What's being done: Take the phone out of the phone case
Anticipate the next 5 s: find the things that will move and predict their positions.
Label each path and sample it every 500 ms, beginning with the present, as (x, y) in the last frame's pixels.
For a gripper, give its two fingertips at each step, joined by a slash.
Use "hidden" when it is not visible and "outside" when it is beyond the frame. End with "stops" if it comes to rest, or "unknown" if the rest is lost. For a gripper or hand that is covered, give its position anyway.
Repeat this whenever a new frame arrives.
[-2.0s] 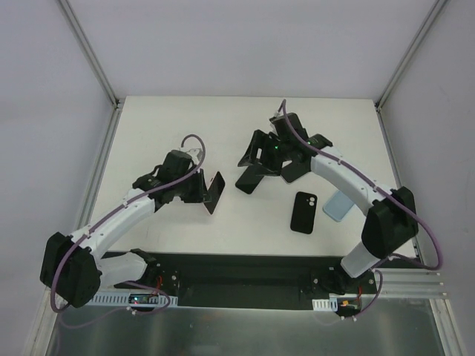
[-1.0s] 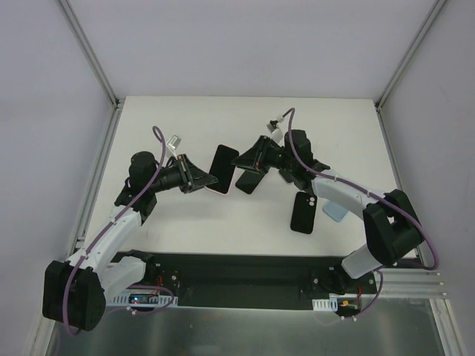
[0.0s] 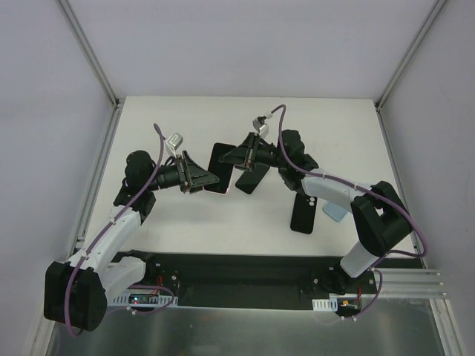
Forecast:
black phone: (220, 168) (217, 168) (217, 168) (216, 166) (216, 166) (215, 166) (215, 163) (214, 158) (212, 157) stops
pink phone case: (220, 169) (217, 168) (217, 168) (216, 166) (216, 166) (215, 166) (215, 163) (214, 158) (212, 157) stops
robot's right gripper: (219, 160)/(220, 161) (215, 160)/(215, 160) (222, 160)/(224, 164) (227, 144)/(227, 149) (226, 137)/(225, 141) (225, 137)/(224, 139) (223, 134)/(223, 136) (222, 128)/(221, 130) (219, 126)/(218, 128) (212, 151)/(212, 151) (239, 140)/(240, 146)

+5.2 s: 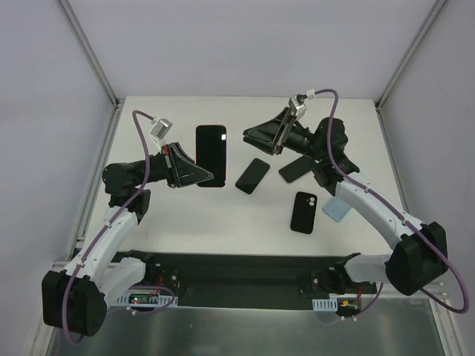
black phone: (211, 156) (212, 156) (212, 156) (212, 156) (212, 156) (211, 157) (210, 161) (209, 166) (208, 171) (206, 176) (207, 177)
pink phone case: (211, 156) (212, 156) (212, 156) (212, 156) (212, 156) (211, 157) (210, 161) (209, 166) (208, 171) (206, 176) (207, 177)
robot's left gripper: (212, 175)/(212, 175) (213, 175)/(213, 175) (213, 175)/(213, 175) (213, 175)/(213, 175) (213, 175)/(213, 175) (212, 175)/(212, 175) (212, 178)/(212, 178) (212, 182)/(212, 182) (211, 189)/(210, 190) (209, 195)/(209, 195) (210, 195)/(209, 195)
robot's right gripper: (244, 132)/(244, 137) (229, 122)/(231, 127) (226, 125)/(229, 130) (230, 121)/(232, 125) (227, 124)/(229, 128) (224, 125)/(228, 128) (224, 133)/(231, 134) (217, 144)/(223, 145) (213, 154)/(217, 154) (206, 165)/(208, 164) (209, 165)/(209, 165)

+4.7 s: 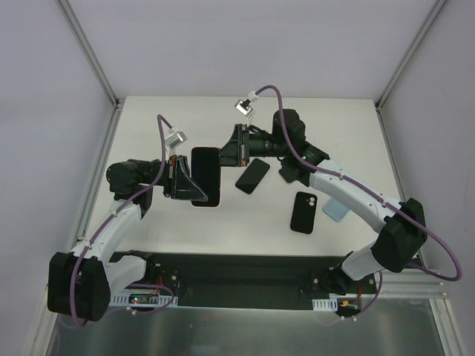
black phone: (206, 177) (209, 178) (226, 198) (225, 212) (222, 214) (221, 213) (221, 213) (222, 214) (225, 217) stops
pink phone case: (206, 177) (209, 178) (228, 199) (229, 212) (226, 214) (225, 213) (225, 213) (226, 214) (228, 217) stops
robot's left gripper: (209, 195)/(209, 195) (211, 194)/(211, 195) (201, 176)/(206, 173) (203, 189)/(213, 179) (207, 201)/(221, 187) (207, 201)/(223, 185) (211, 201)/(224, 189) (209, 202)/(225, 193) (206, 201)/(220, 197) (206, 203)/(221, 197) (208, 205)/(224, 197)
robot's right gripper: (207, 165)/(207, 165) (212, 167)/(213, 167) (228, 184)/(230, 184) (232, 205)/(233, 205) (228, 204)/(230, 204) (225, 203)/(227, 203) (226, 203)/(228, 203) (227, 203)/(229, 203) stops

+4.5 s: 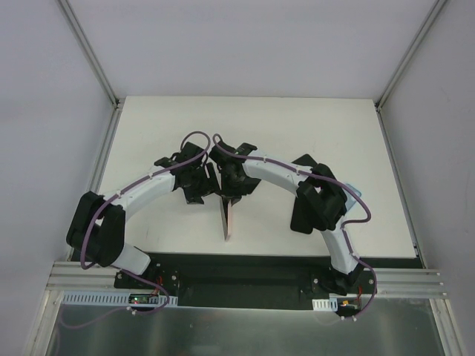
black phone: (225, 217) (227, 219) (229, 221) (228, 222) (228, 222) (228, 223) (228, 223) (228, 224) (228, 226) (230, 228) (232, 229)
pink phone case: (229, 217) (230, 219) (232, 221) (231, 222) (231, 222) (231, 223) (231, 223) (231, 224) (231, 226) (233, 228) (235, 229)
robot's left gripper: (206, 203)/(221, 197) (208, 205)/(224, 197) (210, 208)/(226, 200) (209, 214)/(223, 202) (210, 215)/(221, 202) (211, 214)/(220, 206) (211, 214)/(218, 209) (216, 213)/(220, 210) (215, 216)/(219, 213) (215, 219)/(218, 216) (214, 222)/(220, 217)

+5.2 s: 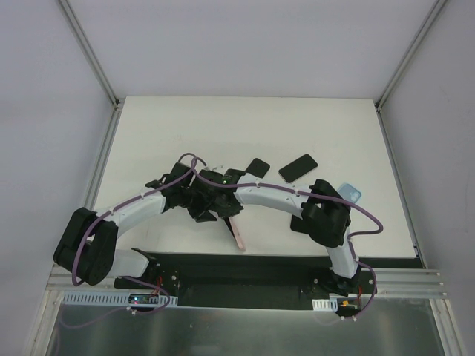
black phone: (232, 229) (234, 229) (236, 229) (238, 230) (240, 227) (239, 229) (229, 230) (213, 220) (188, 199) (148, 177) (146, 175)
pink phone case: (235, 229) (237, 229) (240, 229) (243, 229) (245, 226) (246, 198) (250, 183) (260, 184) (265, 186) (250, 192) (228, 201)
robot's left gripper: (215, 223)/(221, 218) (217, 223)/(222, 219) (221, 225)/(224, 222) (224, 226)/(226, 223) (227, 222)/(229, 221) (223, 217)/(224, 216) (218, 226)/(219, 224) (205, 212)/(205, 212) (182, 180)/(182, 180) (139, 157)/(139, 157) (137, 158)/(137, 158)
robot's right gripper: (229, 214)/(231, 213) (230, 214)/(232, 214) (231, 215)/(233, 214) (233, 215)/(235, 215) (237, 213)/(238, 212) (258, 185)/(260, 185) (254, 165)/(256, 165) (270, 170)/(272, 170) (275, 173)/(276, 173) (259, 180)/(261, 180) (222, 188)/(224, 188)

